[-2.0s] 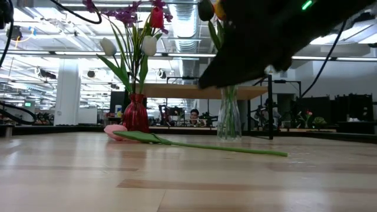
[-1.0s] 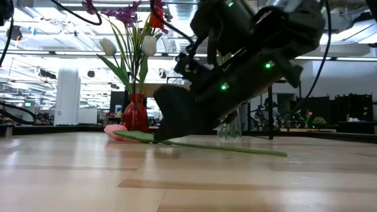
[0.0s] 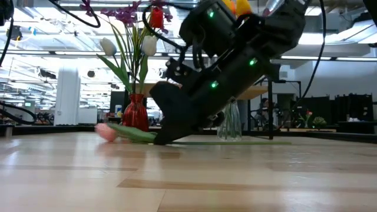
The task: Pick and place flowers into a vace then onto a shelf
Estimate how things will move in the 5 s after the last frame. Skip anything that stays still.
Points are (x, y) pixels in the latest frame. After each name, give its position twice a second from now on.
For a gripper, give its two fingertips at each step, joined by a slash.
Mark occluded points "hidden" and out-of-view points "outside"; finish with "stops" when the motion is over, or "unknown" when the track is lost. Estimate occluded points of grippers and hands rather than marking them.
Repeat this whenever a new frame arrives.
pink tulip with green stem: (191, 138) (248, 52) (283, 1) hidden hidden hidden hidden hidden (143, 28) (161, 38) (177, 47)
robot's right gripper: (160, 153)/(160, 153) (141, 84)/(141, 84) outside outside outside outside outside outside outside outside outside

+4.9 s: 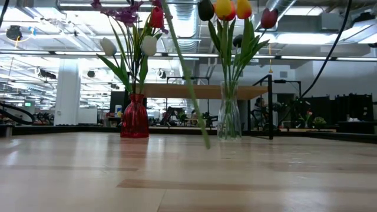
pink tulip with green stem: (177, 47) (176, 50) (194, 49) (205, 47) hidden hidden hidden hidden (237, 15) (235, 21) (233, 26)

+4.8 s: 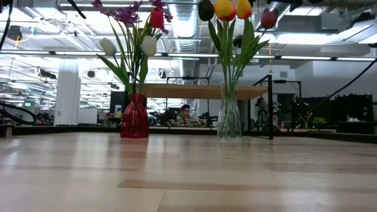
pink tulip with green stem: (233, 25) (232, 27) (232, 29) (231, 29) (230, 30) (229, 35) (227, 47) (224, 61) (220, 77) stops
robot's right gripper: outside outside outside outside outside outside (209, 1)/(209, 2) (212, 12)/(213, 17) (231, 12)/(232, 20) outside outside

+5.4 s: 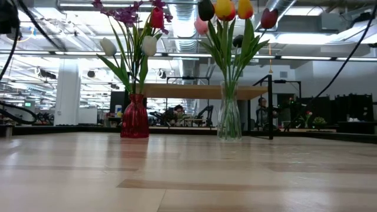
robot's left gripper: outside outside (61, 6)/outside (61, 16)/outside (59, 17)/outside (59, 18)/(25, 0) (59, 18)/outside (66, 17)/outside (66, 18)/outside (77, 26)/(55, 9) (77, 26)/(56, 10)
robot's right gripper: outside (273, 30)/(277, 41) (247, 97)/(258, 97) (227, 92)/(243, 90) (231, 96)/(249, 97) (227, 97)/(246, 96) (232, 97)/(250, 94) (278, 116)/(285, 122) outside (275, 50)/(268, 64) (246, 82)/(254, 87)

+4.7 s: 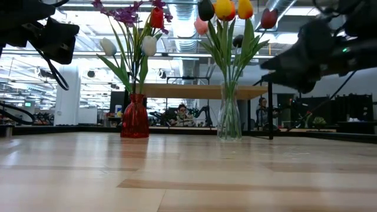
pink tulip with green stem: (219, 77) (219, 77) (219, 77) (219, 77) (220, 78) (220, 78) (219, 77) (219, 69) (225, 45) (237, 23) (242, 14)
clear glass vase: (229, 112) (229, 112) (229, 112) (229, 112) (229, 112) (230, 112) (230, 111) (228, 104) (232, 82) (241, 61) (246, 49)
robot's right gripper: (262, 65)/(262, 76) (238, 85)/(247, 88) (228, 95)/(241, 97) (227, 93)/(240, 95) (220, 91)/(233, 92) (222, 92)/(232, 93) (221, 90)/(231, 92) (221, 82)/(230, 85) (224, 60)/(233, 66) (238, 34)/(245, 41) (241, 29)/(248, 34)

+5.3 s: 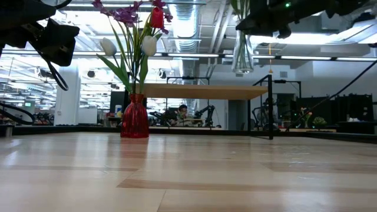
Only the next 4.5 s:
pink tulip with green stem: (237, 14) (232, 41) (231, 45) (230, 49) stops
clear glass vase: (243, 47) (241, 65) (239, 68) (237, 71) stops
robot's left gripper: (78, 28)/(56, 10) (78, 28)/(56, 10) (78, 28)/(56, 10) (78, 28)/(56, 10) (78, 28)/(56, 10) (78, 28)/(56, 11) (77, 38)/(56, 23) (94, 51)/(86, 43) (102, 65)/(99, 58) (108, 80)/(109, 75)
robot's right gripper: (237, 27)/(244, 31) (235, 45)/(242, 48) (231, 54)/(238, 57) (230, 55)/(240, 58) (233, 53)/(242, 56) (242, 47)/(250, 51) (248, 12)/(249, 25) (272, 9)/(266, 27) (261, 41)/(262, 51) (255, 47)/(257, 56)

